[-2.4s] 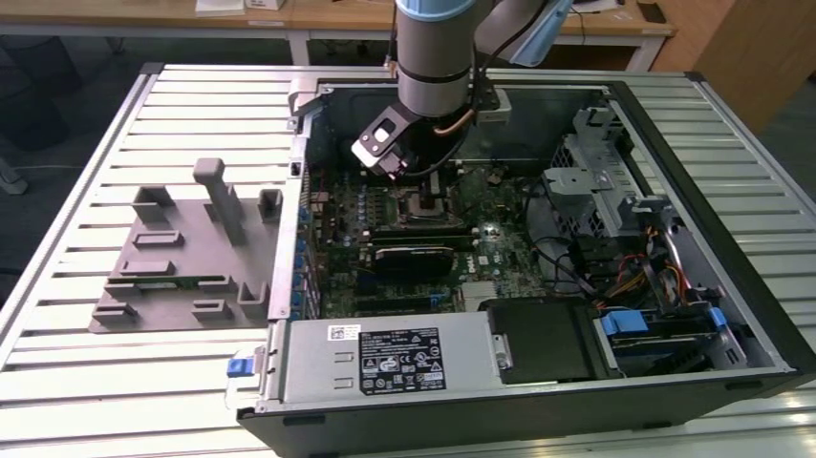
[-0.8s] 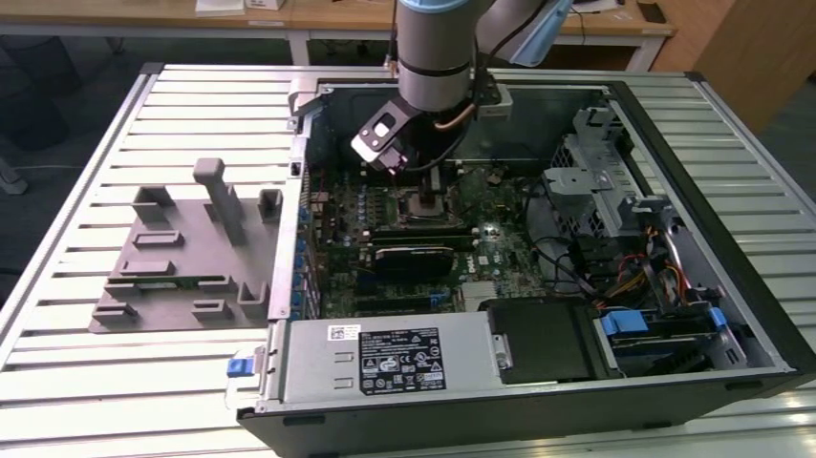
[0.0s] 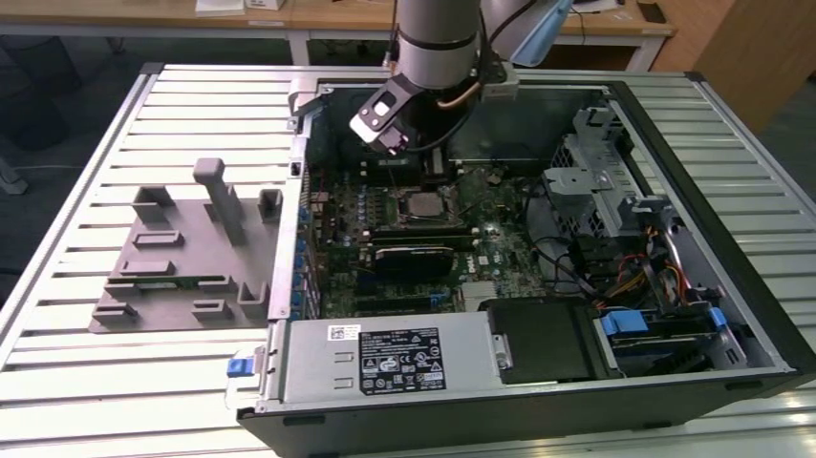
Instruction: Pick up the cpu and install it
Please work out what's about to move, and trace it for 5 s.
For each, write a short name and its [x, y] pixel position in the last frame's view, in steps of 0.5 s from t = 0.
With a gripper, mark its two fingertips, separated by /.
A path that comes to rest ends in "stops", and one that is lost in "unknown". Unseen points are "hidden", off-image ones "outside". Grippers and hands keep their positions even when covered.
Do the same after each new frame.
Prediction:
gripper: [427, 195]/[427, 194] [428, 185]/[428, 185] [429, 181]/[429, 181] [429, 181]/[429, 180] [429, 181]/[429, 180] [429, 181]/[429, 180] [429, 180]/[429, 180] [430, 176]/[430, 176] [430, 173]/[430, 172] [431, 173]/[431, 172] [438, 173]/[437, 172]

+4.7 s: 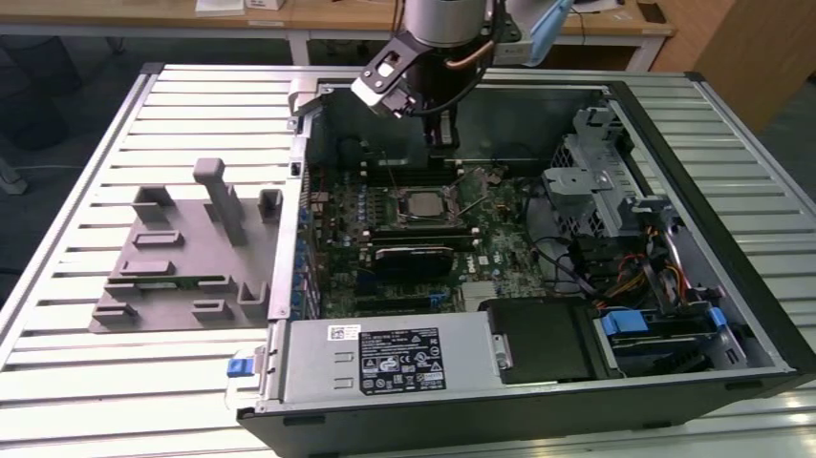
gripper: [433, 173]/[433, 172] [441, 173]/[441, 172] [451, 173]/[451, 172] [461, 173]/[461, 172] [473, 173]/[473, 172] [486, 173]/[486, 172] [492, 176]/[492, 176] [495, 181]/[495, 180] [495, 185]/[495, 185] [494, 190]/[494, 190] [493, 192]/[493, 192]

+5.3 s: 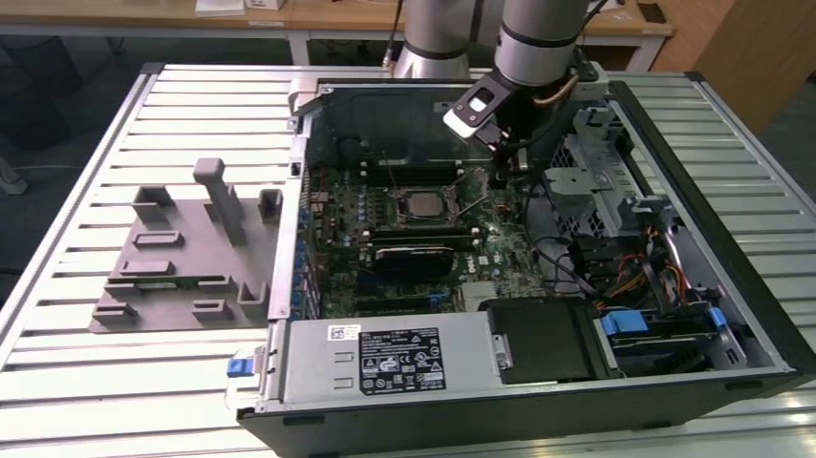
metal CPU retention plate: [469, 190] [469, 190] [469, 189] [465, 188] [461, 186] [456, 185] [451, 183] [444, 188] [437, 193] [430, 198] [423, 202]
gripper: [493, 192]/[493, 192] [491, 192]/[491, 192] [488, 192]/[488, 192] [484, 192]/[484, 191] [476, 191]/[476, 191] [468, 190]/[468, 190] [460, 189]/[460, 188] [453, 187]/[453, 187] [450, 187]/[450, 187] [447, 189]/[447, 189] [443, 191]/[443, 191]

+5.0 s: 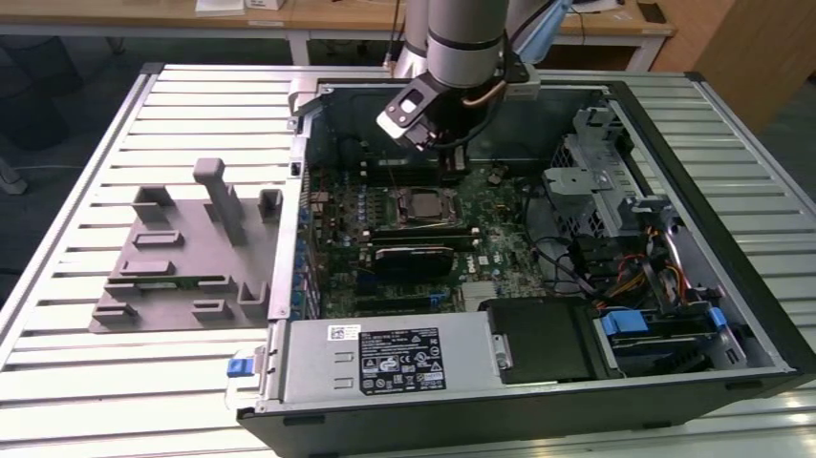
gripper: [443, 191]/[443, 191] [438, 193]/[438, 192] [434, 194]/[434, 193] [430, 196]/[430, 195] [425, 198]/[424, 198] stops

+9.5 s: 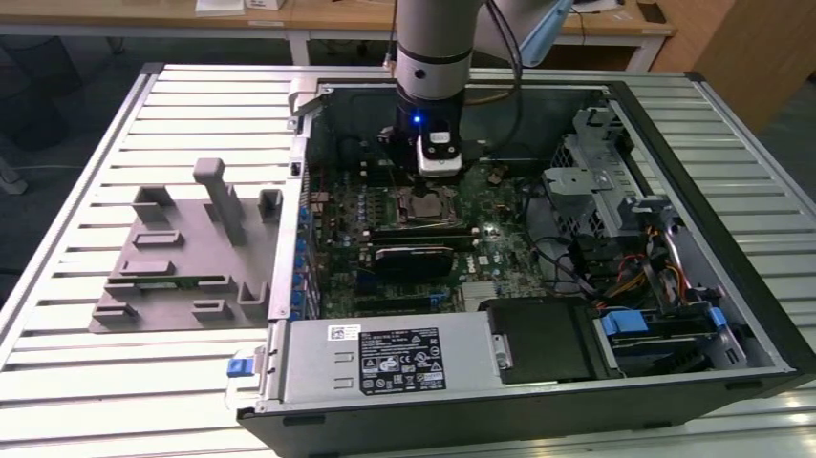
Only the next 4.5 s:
gripper: [420, 198]/[420, 198] [420, 198]/[419, 198] [419, 198]/[419, 198] [419, 198]/[419, 198] [418, 199]/[418, 199] [417, 201]/[417, 201] [418, 202]/[418, 202] [415, 204]/[415, 204] [409, 206]/[409, 206] [406, 207]/[405, 207]

